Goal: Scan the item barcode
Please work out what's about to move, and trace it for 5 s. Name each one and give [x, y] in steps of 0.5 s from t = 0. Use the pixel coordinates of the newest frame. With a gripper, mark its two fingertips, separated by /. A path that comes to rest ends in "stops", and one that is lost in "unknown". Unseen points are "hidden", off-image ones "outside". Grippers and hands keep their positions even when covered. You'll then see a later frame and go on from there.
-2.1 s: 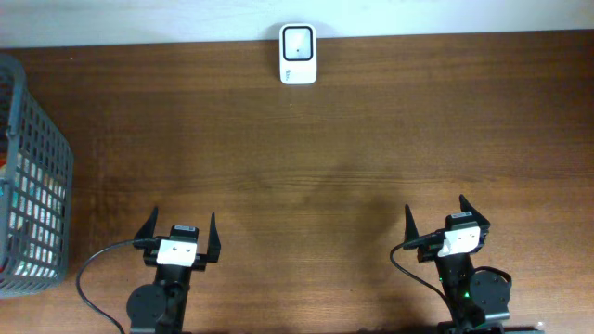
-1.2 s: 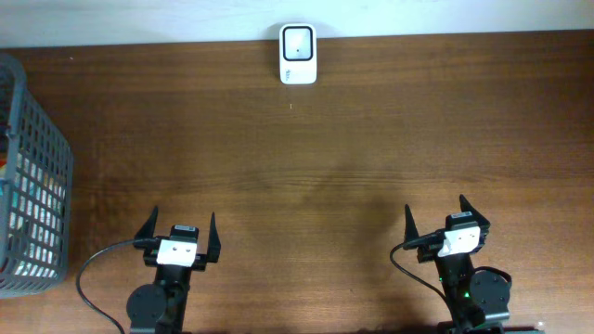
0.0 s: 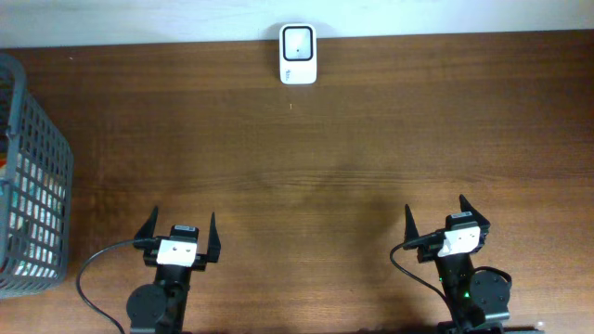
robot's left gripper: [159, 208]/[211, 215] [159, 208]/[211, 215] [158, 205]/[210, 212] [157, 131]/[213, 152] [96, 35]/[163, 52] outside outside outside outside/[4, 187] [2, 192]/[4, 191] outside

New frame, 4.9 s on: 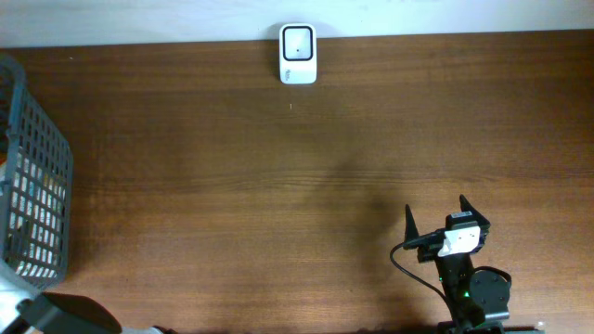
small teal tissue pack: hidden [110, 74] [250, 107] [289, 144] [319, 173] stops
robot's left gripper: outside [110, 68]/[113, 68] [267, 111]/[269, 111] [335, 163]/[337, 163] [312, 160]/[351, 157] [34, 57]/[91, 39] outside outside outside outside/[7, 188] outside

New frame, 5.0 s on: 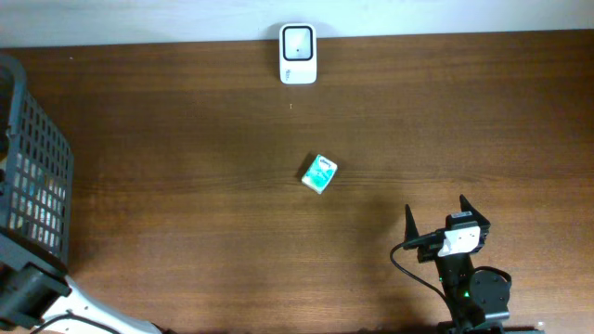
white and blue snack bag: [23, 210] hidden hidden [226, 140] [275, 164] [271, 173] stops
robot's left gripper: outside outside [37, 73]/[37, 73] [240, 132]/[240, 132] [259, 153]/[259, 153] [244, 170]/[274, 144] [21, 64]/[85, 40] outside outside outside/[0, 213] outside

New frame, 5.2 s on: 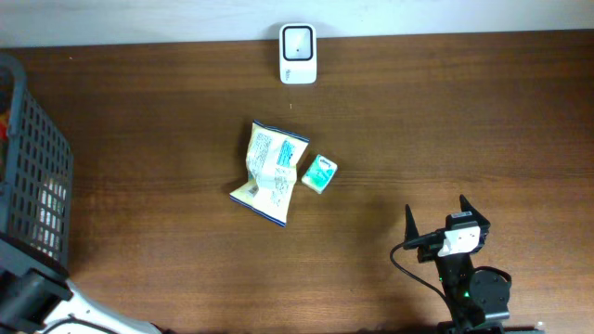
small teal tissue pack: [319, 173] [319, 173] [319, 173] [319, 173] [327, 182] [336, 191] [341, 196] stops
white and blue snack bag: [271, 173] [271, 173] [271, 173] [274, 173] [283, 179] [292, 185] [297, 188] stops
orange spaghetti packet: hidden hidden [189, 115] [242, 164] [243, 175] [243, 186] [243, 193] stops
white tube with gold cap: [45, 228] [45, 228] [45, 228] [45, 228] [45, 228] [45, 228] [45, 228] [45, 228] [42, 232] [31, 248] hidden
robot's left gripper: outside outside [202, 118]/[211, 117] [240, 158]/[248, 157] [258, 177]/[267, 176] [243, 177]/[258, 177] [68, 75]/[116, 54] outside [8, 216]/[40, 197] [7, 223]/[23, 214] [9, 250]/[26, 237]

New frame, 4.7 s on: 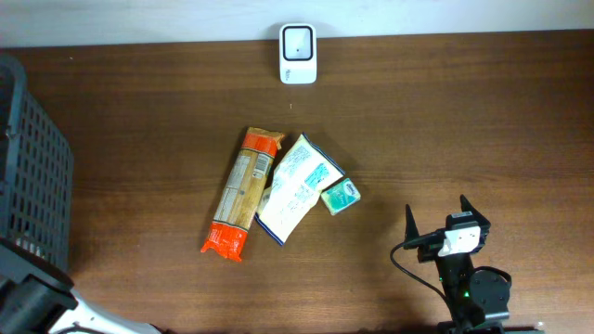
white tube with gold cap: [26, 255] hidden [14, 206] [132, 105] [197, 173] [213, 180] stops
robot's left gripper: outside/[24, 224] [10, 244]/[12, 242] outside [121, 76]/[124, 76] [197, 174]/[200, 174] [174, 145]/[216, 146] [97, 106]/[152, 104] stops
robot's right gripper: [409, 205]/[458, 196] [409, 205]/[458, 196] [409, 205]/[458, 196] [409, 205]/[458, 196] [409, 205]/[458, 196] [409, 205]/[458, 196] [409, 205]/[458, 196] [383, 207]/[423, 187] [330, 188]/[347, 190] [323, 201]/[344, 211] [339, 199]/[360, 204]

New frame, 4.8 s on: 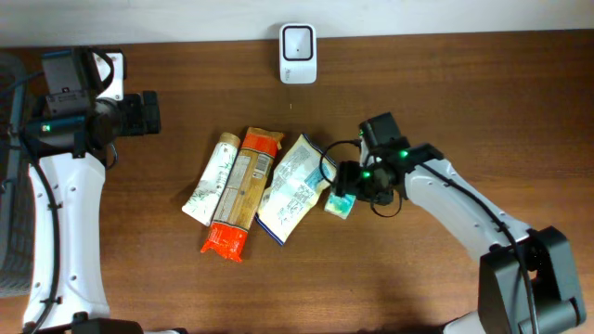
small teal tissue pack: [341, 200] [342, 179] [344, 157] [344, 132] [337, 95] [323, 76] [308, 90] [305, 69] [301, 49] [333, 52] [418, 90]
robot's right gripper: [333, 188]/[359, 193] [342, 204]/[352, 206] [365, 177]/[365, 177] [350, 143]/[350, 143] [341, 105]/[341, 105] [332, 80]/[332, 80] [325, 108]/[325, 108] [320, 24]/[320, 23] [307, 31]/[307, 30] [309, 43]/[309, 43] [419, 101]/[419, 101]

